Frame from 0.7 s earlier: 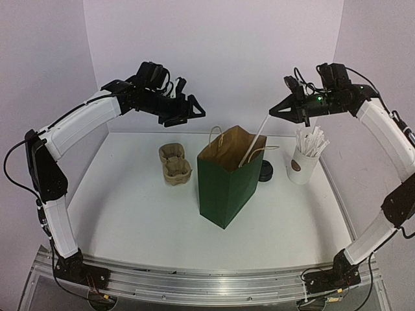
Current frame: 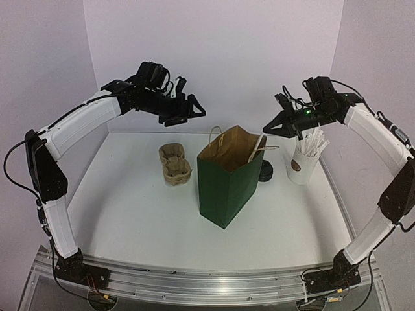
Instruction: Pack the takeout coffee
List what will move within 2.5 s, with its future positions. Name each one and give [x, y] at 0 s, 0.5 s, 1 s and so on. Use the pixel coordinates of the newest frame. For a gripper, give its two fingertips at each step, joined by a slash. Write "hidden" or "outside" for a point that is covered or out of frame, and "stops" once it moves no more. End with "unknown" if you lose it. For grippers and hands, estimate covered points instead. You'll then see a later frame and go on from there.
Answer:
robot's left gripper: [187, 120]/[204, 114] [188, 121]/[205, 115] [188, 124]/[204, 118] [184, 122]/[202, 116] [169, 124]/[189, 118] [163, 126]/[184, 120]
robot's right gripper: [264, 131]/[264, 131] [257, 138]/[258, 139] [255, 118]/[264, 127] [282, 90]/[302, 99] [311, 116]/[337, 121] [319, 125]/[346, 131]

